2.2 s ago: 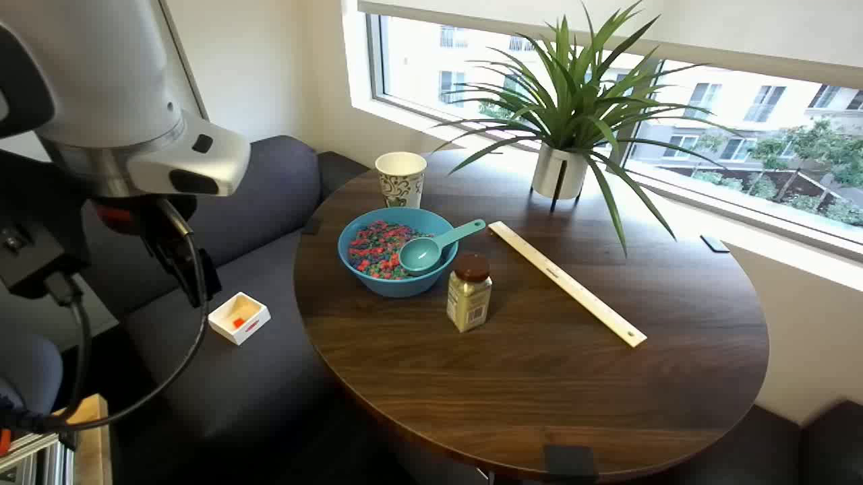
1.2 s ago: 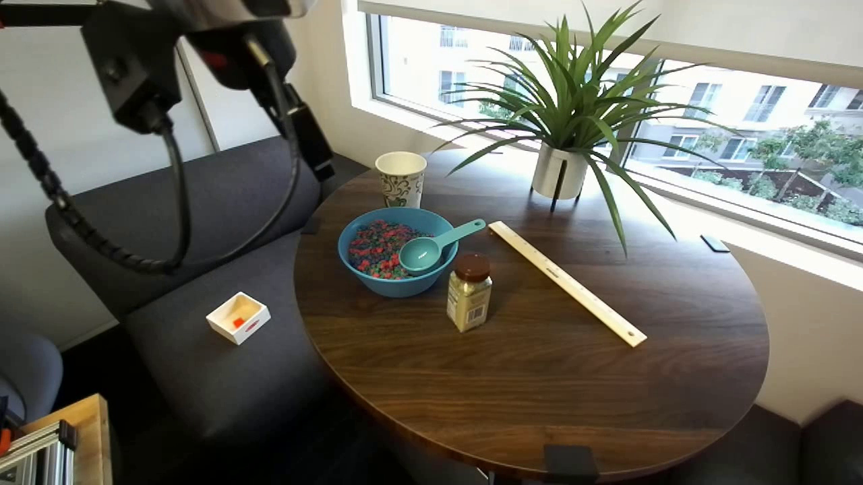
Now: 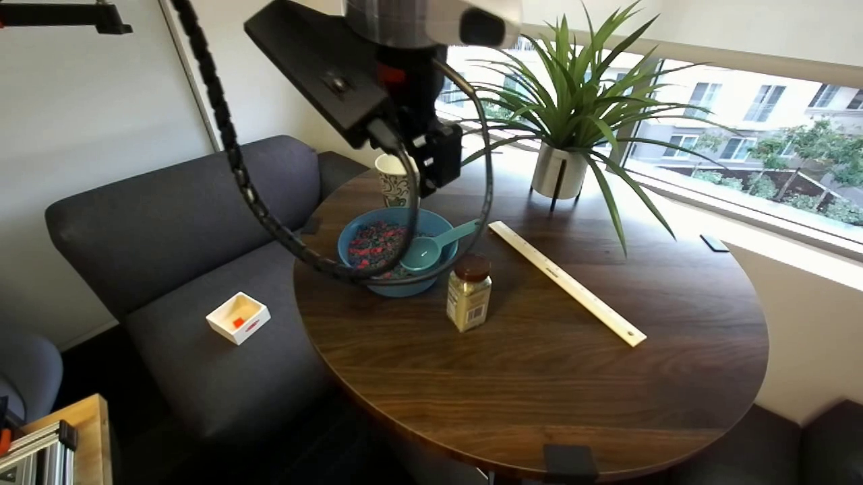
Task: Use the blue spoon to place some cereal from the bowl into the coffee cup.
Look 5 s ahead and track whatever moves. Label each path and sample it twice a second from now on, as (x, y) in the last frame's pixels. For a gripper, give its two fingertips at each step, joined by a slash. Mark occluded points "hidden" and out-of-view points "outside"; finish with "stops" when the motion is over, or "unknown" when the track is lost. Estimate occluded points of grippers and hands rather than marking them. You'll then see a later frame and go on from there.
blue measuring spoon: (436, 248) (436, 248) (436, 248) (436, 248) (436, 248) (436, 248) (436, 248) (436, 246) (437, 240) (436, 224) (433, 202)
gripper: (426, 194)/(381, 150) (471, 209)/(429, 167) (487, 237)/(449, 195) (492, 245)/(458, 207) (500, 255)/(468, 214) (483, 250)/(457, 203) (474, 250)/(448, 206) (468, 244)/(455, 222) (462, 227)/(459, 223) (472, 192)/(469, 188) (469, 173)/(467, 169)

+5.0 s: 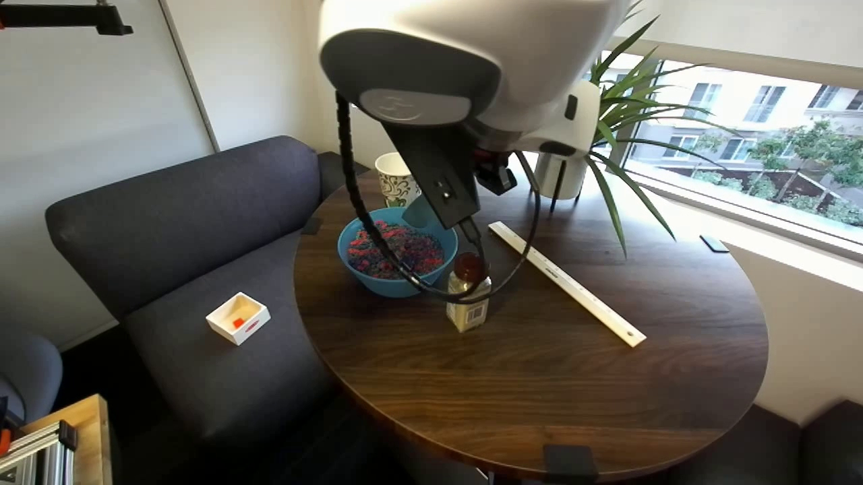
blue measuring spoon: (433, 202) (422, 203) (412, 203) (410, 204) (415, 205) (420, 206) (423, 212) (426, 218) (416, 235) (426, 238) (418, 238)
gripper: (469, 173)/(467, 169) (455, 160)/(453, 155) (446, 166)/(444, 161) (441, 188)/(438, 184) (455, 215)/(452, 211) (460, 183)/(458, 179) (459, 198)/(458, 194) (476, 183)/(473, 179) (454, 210)/(451, 206) (467, 205)/(465, 201) (453, 216)/(450, 213)

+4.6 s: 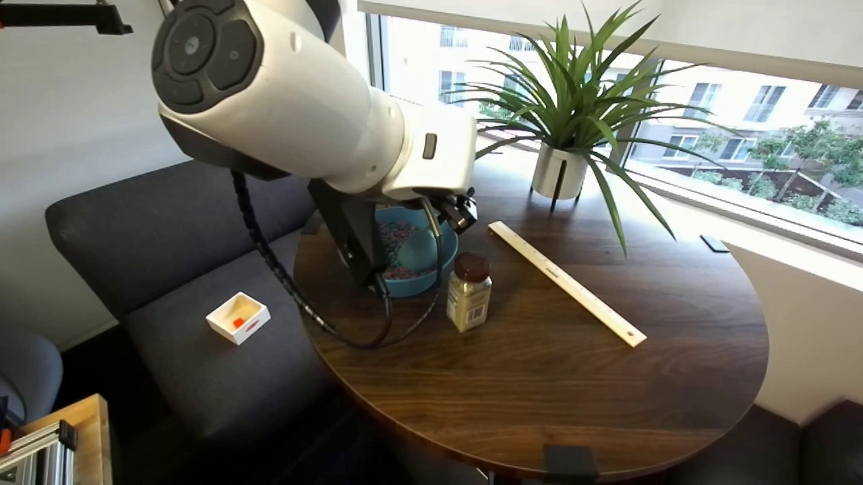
blue measuring spoon: (429, 238) (415, 238) (402, 238) (391, 237) hidden hidden hidden hidden (410, 139) (415, 136) (421, 137)
blue bowl of cereal: (398, 251) (391, 248) (384, 246) stops
gripper: (467, 205)/(464, 201) (448, 215)/(445, 211) (434, 216)/(432, 212) (428, 222)/(427, 218) (444, 224)/(444, 220) (448, 184)/(447, 179) (431, 131)/(430, 126) (432, 121)/(431, 116) (451, 125)/(451, 120) (454, 124)/(453, 119) (457, 119)/(456, 115)

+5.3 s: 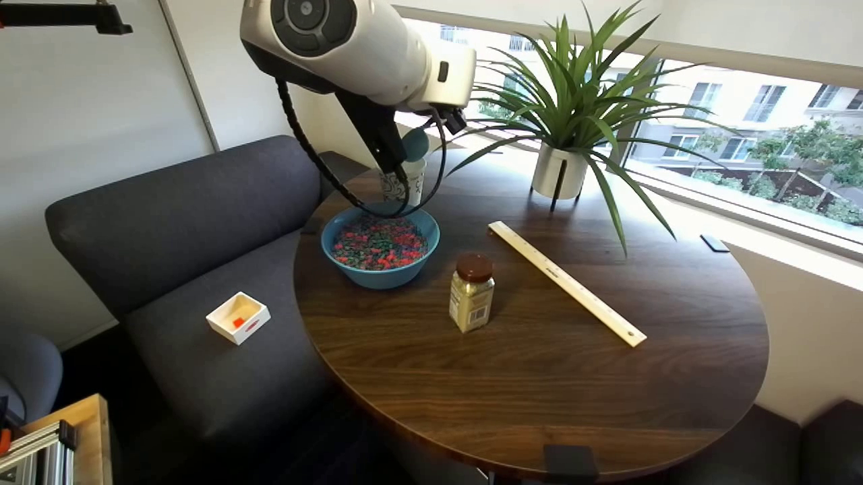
blue measuring spoon: (423, 136) (425, 130) (425, 124) (427, 121) (428, 123) (439, 140) (445, 163) (423, 191) (402, 215) (398, 231) (395, 243)
gripper: (456, 111)/(453, 108) (451, 101)/(448, 99) (443, 94)/(439, 93) (440, 78)/(436, 78) (441, 84)/(438, 84) (455, 102)/(452, 101) (489, 127)/(486, 123) (474, 161)/(472, 156) (443, 195)/(442, 190) (432, 225)/(427, 193) (436, 221)/(421, 165)

